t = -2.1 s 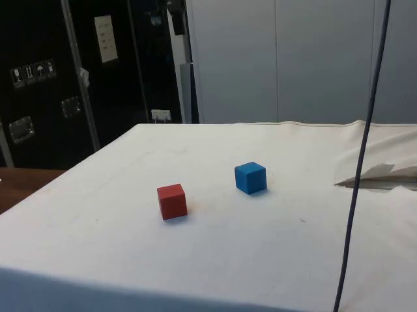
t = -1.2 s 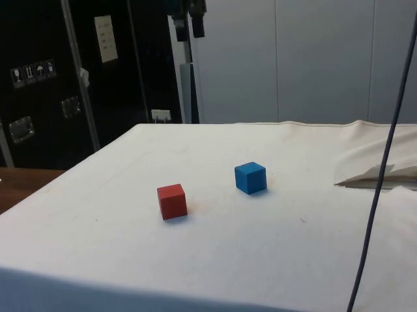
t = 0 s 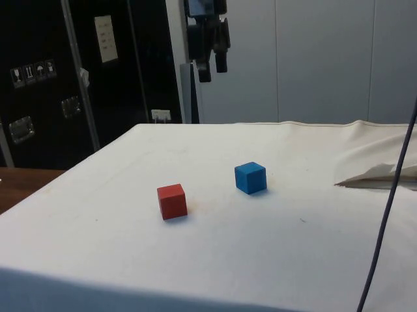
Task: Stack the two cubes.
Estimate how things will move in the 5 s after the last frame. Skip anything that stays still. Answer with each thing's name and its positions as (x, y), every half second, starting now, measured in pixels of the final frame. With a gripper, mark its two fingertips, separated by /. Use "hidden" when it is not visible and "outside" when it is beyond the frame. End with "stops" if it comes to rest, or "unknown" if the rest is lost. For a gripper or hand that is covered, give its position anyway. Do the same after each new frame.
blue cube: (251, 177) (251, 177) (251, 177) (251, 177) (251, 177) (251, 177) (251, 177) (251, 177) (250, 177) (249, 176) (242, 169)
robot gripper: (205, 81)/(222, 72) (212, 96)/(230, 85) (217, 112)/(237, 100) (222, 128)/(245, 115) (225, 142)/(250, 128) (228, 155)/(254, 141) (230, 165)/(259, 151) (232, 174)/(263, 160) (235, 180)/(264, 165) (238, 181)/(259, 166) (231, 174)/(251, 160)

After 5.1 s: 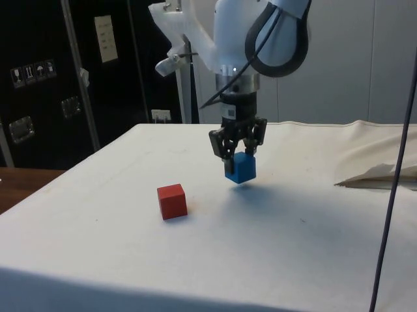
blue cube: (240, 168) (228, 160) (218, 150) (209, 139) (199, 134) (191, 134) (186, 135) (182, 136) (177, 139) (168, 146) (164, 155)
robot gripper: (229, 172)/(250, 158) (218, 166)/(238, 151) (208, 155)/(227, 141) (199, 143)/(217, 130) (189, 139)/(207, 125) (183, 139)/(199, 124) (180, 140)/(193, 125) (176, 142)/(188, 126) (172, 145)/(182, 129) (164, 152)/(172, 135) (161, 162)/(167, 144)

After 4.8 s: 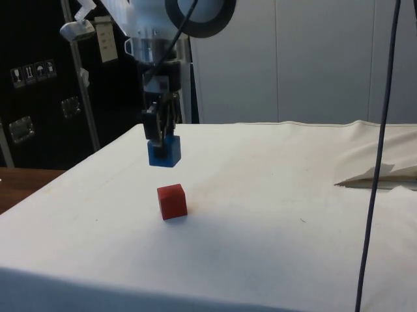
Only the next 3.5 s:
blue cube: (164, 151) (164, 162) (164, 173) (167, 179) stops
robot gripper: (160, 157)/(167, 140) (161, 169)/(166, 151) (162, 180)/(166, 161) (165, 186)/(168, 167) (164, 186)/(169, 167) (161, 182)/(170, 163) (157, 168)/(167, 152) (154, 153)/(164, 138)

